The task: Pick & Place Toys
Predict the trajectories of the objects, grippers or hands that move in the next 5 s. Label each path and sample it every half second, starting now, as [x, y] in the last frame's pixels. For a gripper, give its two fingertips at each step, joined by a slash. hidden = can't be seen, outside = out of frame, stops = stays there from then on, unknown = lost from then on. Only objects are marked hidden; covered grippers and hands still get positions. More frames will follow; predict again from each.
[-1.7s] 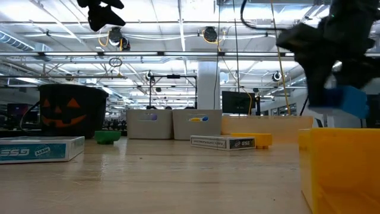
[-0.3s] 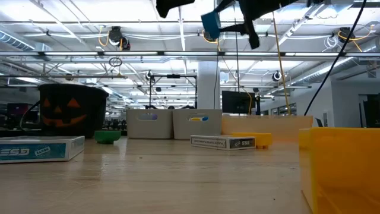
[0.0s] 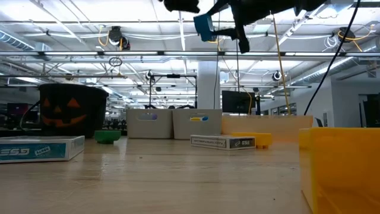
blue toy block: [204, 27] [203, 27] [202, 27] [202, 27] [202, 21] [198, 10] hidden hidden hidden hidden hidden
robot's left gripper: [199, 11]/[197, 3] [200, 14]/[197, 13] [201, 24]/[199, 26] [202, 23]/[202, 23] [201, 20]/[201, 20] [199, 5]/[199, 5] outside outside outside outside outside
robot's right gripper: [201, 20]/[205, 33] [201, 17]/[204, 30] [202, 19]/[204, 32] [201, 19]/[204, 31] [201, 13]/[204, 28] [203, 1]/[205, 22] outside/[212, 7] outside outside outside outside

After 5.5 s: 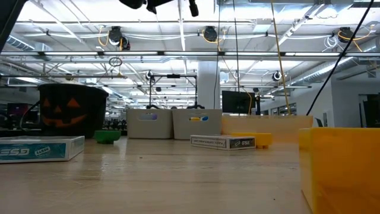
blue toy block: hidden hidden hidden [192, 74] [190, 98] [192, 110] [195, 117] [195, 119] hidden hidden hidden
robot's right gripper: outside [218, 3]/[222, 5] [203, 36]/[206, 41] [191, 74]/[195, 78] [190, 98]/[194, 102] [196, 115]/[201, 118] [201, 119]/[205, 119] [203, 120]/[207, 120] [204, 120]/[209, 121] [203, 103]/[209, 104] [196, 68]/[203, 72]

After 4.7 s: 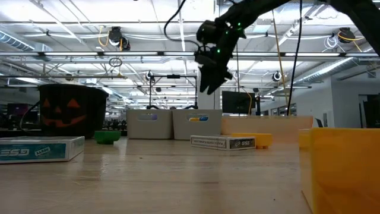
yellow toy block: [252, 140] [252, 140] [252, 140] [252, 140] [252, 140] [252, 140] [252, 140] [252, 140] [252, 140] [250, 138] [237, 124]
robot's left gripper: outside outside outside [134, 8]/outside [143, 16]/outside stops
robot's right gripper: [201, 90]/[208, 93] [187, 49]/[195, 57] [182, 9]/[185, 27] [191, 12]/[199, 27] [239, 66]/[250, 73] [244, 120]/[258, 121] [244, 127]/[255, 128] [254, 138]/[263, 137] [258, 138]/[259, 138] [256, 134]/[256, 134] [246, 125]/[246, 125]

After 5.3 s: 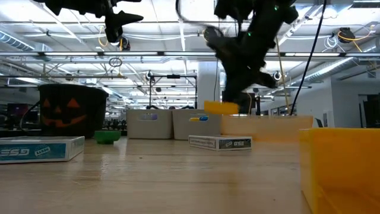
yellow toy block: [221, 108] [194, 137] [195, 137] [195, 137] [195, 137] [195, 137] [194, 135] [191, 126] [189, 116] [190, 69] [192, 39]
robot's left gripper: [144, 18]/[142, 1] [148, 12]/outside [148, 13]/outside [148, 14]/outside [148, 14]/outside [148, 15]/outside [148, 15]/outside [148, 15]/outside [147, 15]/outside [154, 18]/[151, 3] [187, 18]/[185, 6]
robot's right gripper: [222, 101]/[222, 101] [199, 61]/[199, 61] [190, 51]/[195, 59] [187, 95]/[197, 105] [190, 121]/[198, 123] [196, 134]/[203, 133] [196, 138]/[203, 137] [199, 138]/[203, 138] [193, 115]/[197, 117] [195, 44]/[197, 51] [200, 41]/[201, 48]

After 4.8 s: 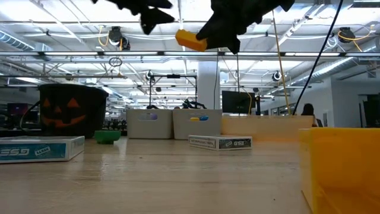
yellow toy block: [191, 40] [194, 36] [197, 31] [198, 28] [198, 27] [198, 27] [198, 28] [199, 34] [198, 55] [196, 78] [200, 92]
robot's left gripper: [174, 20]/[171, 7] [198, 19]/[195, 6] [199, 25]/[197, 13] [196, 30]/[194, 19] [196, 31]/[194, 20] [195, 29]/[194, 21] [195, 28]/[194, 20] [196, 34]/[197, 26] [194, 61]/[199, 55] [197, 84]/[203, 79] [197, 96]/[204, 93]
robot's right gripper: [197, 39]/[199, 47] [203, 37]/[203, 45] [205, 30]/[205, 38] [205, 26]/[205, 34] [205, 25]/[205, 33] [205, 25]/[205, 33] [204, 23]/[205, 34] [217, 11]/[218, 24] [229, 21]/[232, 31] [225, 27]/[229, 38] [224, 31]/[229, 41]

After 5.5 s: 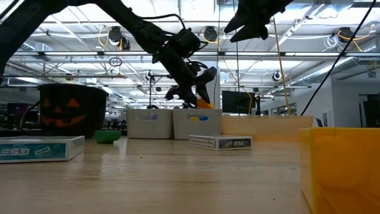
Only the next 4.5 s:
yellow toy block: [204, 106] [198, 111] [197, 116] hidden hidden hidden hidden hidden hidden hidden
robot's left gripper: [203, 104]/[210, 101] [197, 110]/[204, 108] [196, 111]/[203, 108] [196, 108]/[207, 104] [203, 61]/[210, 50] [165, 24]/[166, 11] [142, 51]/[139, 40] [137, 62]/[132, 49] [135, 59]/[128, 45] [136, 58]/[130, 45]
robot's right gripper: [224, 33]/[230, 41] [224, 33]/[230, 41] [224, 33]/[230, 41] [224, 33]/[230, 41] [225, 33]/[229, 41] [223, 30]/[229, 40] [254, 30]/[253, 40] [316, 66]/[290, 73] [373, 99]/[323, 105] outside/[342, 145]

